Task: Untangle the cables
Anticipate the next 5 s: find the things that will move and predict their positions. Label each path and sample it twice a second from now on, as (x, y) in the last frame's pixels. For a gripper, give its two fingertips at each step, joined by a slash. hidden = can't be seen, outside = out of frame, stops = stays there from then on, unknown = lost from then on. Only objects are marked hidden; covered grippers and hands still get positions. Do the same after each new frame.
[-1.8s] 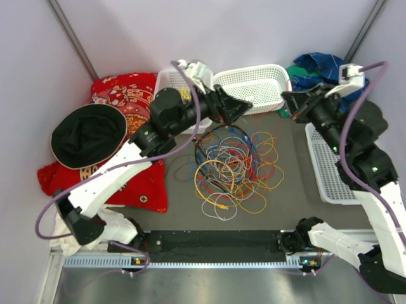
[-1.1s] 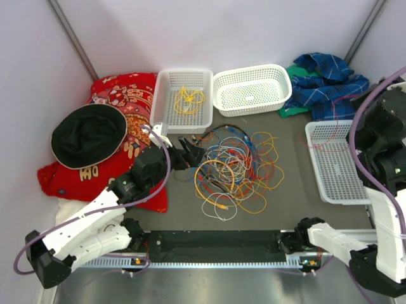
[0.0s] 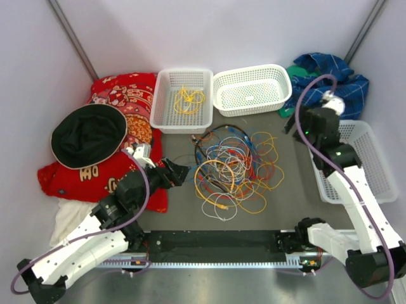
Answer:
thin orange wire: (244, 165) (244, 165) (242, 164) (235, 163) (234, 162) (237, 163) (235, 155) (228, 139) (225, 138) (224, 138) (246, 137)
thick yellow network cable: (214, 183) (214, 183) (212, 184) (205, 187) stops
thin yellow wire: (259, 175) (259, 175) (258, 175) (250, 172) stops
robot's left gripper: (173, 169)/(190, 167) (177, 172)/(195, 170) (177, 172)/(195, 170) (178, 154)/(197, 156) (200, 145)/(218, 148) (223, 148)/(236, 154) (240, 148)/(240, 148) (218, 105)/(218, 105) (218, 109)/(218, 109) (218, 109)/(218, 109) (201, 106)/(212, 110)
robot's right gripper: (285, 123)/(307, 133) (239, 163)/(258, 163) (243, 164)/(243, 164) (232, 153)/(232, 153) (237, 155)/(237, 155) (238, 156)/(238, 156) (241, 155)/(241, 155) (244, 155)/(262, 150) (227, 145)/(244, 139) (219, 137)/(223, 135) (245, 129)/(245, 129)

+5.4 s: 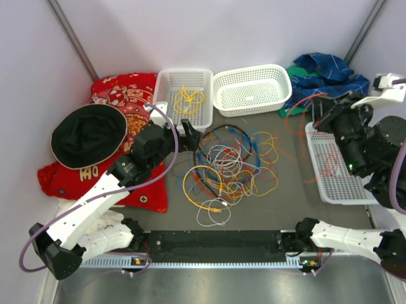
thin orange wire: (304, 136) (330, 111) (334, 127) (354, 129) (350, 151) (343, 164) stops
thin red wire: (247, 162) (247, 162) (247, 162) (247, 162) (247, 162) (247, 162) (247, 162) (247, 161) (246, 161) (237, 154) (239, 156)
thick red network cable: (223, 173) (223, 173) (223, 173) (223, 173) (223, 173) (223, 173) (223, 173) (223, 173) (222, 173) (220, 165) (221, 166)
robot's left gripper: (179, 133)/(201, 133) (181, 151)/(201, 150) (184, 158)/(203, 157) (186, 160)/(205, 160) (189, 165)/(206, 164) (189, 168)/(206, 167) (187, 165)/(205, 163) (184, 167)/(202, 164) (183, 168)/(202, 165) (180, 162)/(199, 160) (186, 139)/(205, 139)
robot's right gripper: (314, 95)/(314, 95) (371, 66)/(371, 66) (372, 81)/(372, 81) (396, 87)/(396, 87) (390, 119)/(390, 119) (334, 124)/(350, 145) (261, 157)/(281, 163) (235, 163)/(254, 164) (236, 162)/(239, 161) (231, 146)/(231, 146) (248, 146)/(248, 146)

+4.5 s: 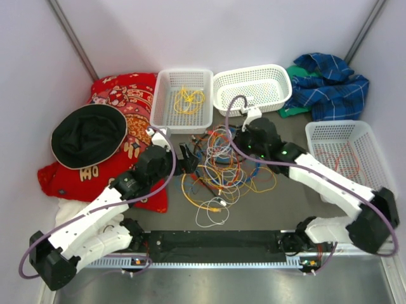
thin red wire: (236, 154) (240, 156) (240, 156) (240, 156) (240, 156) (235, 147) (236, 142) (239, 140) (251, 133) (317, 102) (335, 111)
long white wire: (221, 174) (228, 172) (228, 172) (228, 172) (228, 172) (229, 174) stops
robot's left gripper: (179, 160)/(199, 159) (187, 138)/(206, 138) (223, 144)/(233, 152) (238, 165)/(244, 173) (244, 164)/(244, 164) (235, 143)/(235, 143) (232, 134)/(232, 134) (233, 134)/(233, 134) (212, 131)/(228, 143) (195, 145)/(215, 150) (196, 155)/(215, 159)
robot's right gripper: (231, 144)/(231, 144) (248, 146)/(248, 146) (248, 149)/(248, 149) (244, 150)/(244, 150) (242, 150)/(243, 150) (244, 152)/(264, 146) (239, 147)/(255, 141) (226, 134)/(242, 129) (249, 109)/(249, 109) (342, 49)/(342, 49) (404, 47)/(404, 47)

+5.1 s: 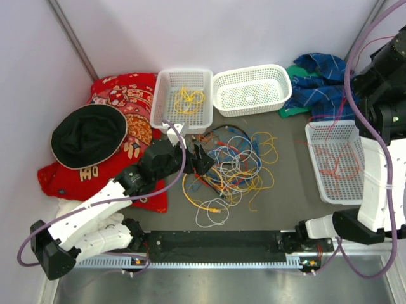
thin red wire: (339, 114) (344, 144) (339, 159) stops
thick yellow network cable: (202, 188) (202, 188) (202, 188) (202, 188) (202, 188) (203, 188) (208, 184) (213, 179) stops
robot's left gripper: (197, 157)/(215, 160) (198, 162)/(216, 166) (199, 168)/(216, 171) (198, 165)/(215, 168) (184, 168)/(204, 168) (181, 173)/(201, 172) (180, 173)/(201, 172) (182, 161)/(202, 161) (191, 159)/(210, 158) (197, 151)/(209, 147) (210, 149)/(210, 149)
robot's right gripper: outside outside (352, 103)/(371, 124) (260, 122)/(283, 127) (225, 172)/(245, 168) (212, 180)/(228, 175) (232, 173)/(232, 173) (236, 148)/(236, 148) (244, 152)/(244, 152) (245, 157)/(245, 157) (246, 159)/(246, 159)

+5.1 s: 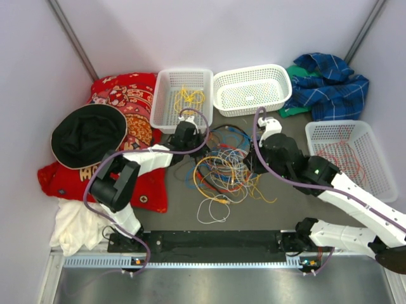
thin orange wire: (213, 149) (207, 130) (205, 123) (208, 127) (207, 127) (249, 100) (300, 89) (333, 107) (337, 131) (339, 147) (340, 157)
robot's left gripper: (210, 151)/(210, 151) (194, 95)/(194, 95) (204, 96)/(204, 96) (210, 103)/(210, 103) (204, 108)/(204, 108) (186, 127)/(204, 126) (181, 135)/(200, 133) (182, 147)/(200, 146) (182, 154)/(200, 153) (185, 157)/(202, 156) (194, 167)/(211, 164)
robot's right gripper: (244, 160)/(249, 159) (243, 152)/(263, 146) (214, 148)/(231, 139) (206, 127)/(226, 120) (214, 114)/(214, 114) (261, 67)/(261, 67) (337, 56)/(337, 56) (388, 85)/(388, 85) (376, 129)/(376, 129) (333, 114)/(349, 135) (249, 153)/(270, 155)

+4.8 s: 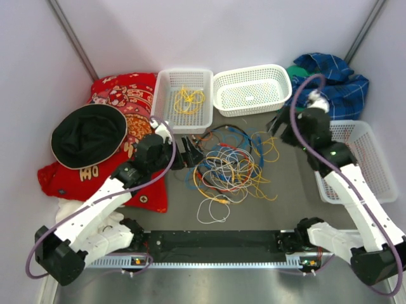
thin yellow wire: (254, 172) (254, 172) (254, 172) (251, 168) (245, 167) stops
robot's left gripper: (188, 159)/(205, 157) (211, 178)/(229, 180) (223, 182)/(237, 184) (226, 164)/(226, 164) (207, 144)/(207, 144) (205, 146)/(205, 146) (203, 146)/(203, 146) (201, 149)/(201, 149) (198, 153)/(198, 153) (199, 154)/(199, 154) (199, 157)/(199, 157)
robot's right gripper: (268, 125)/(289, 133) (244, 171)/(265, 172) (245, 168)/(266, 169) (249, 165)/(270, 166) (247, 160)/(267, 161) (243, 161)/(264, 161) (248, 151)/(270, 153) (250, 150)/(271, 153) (258, 144)/(258, 144) (246, 137)/(261, 143) (235, 149)/(249, 158)

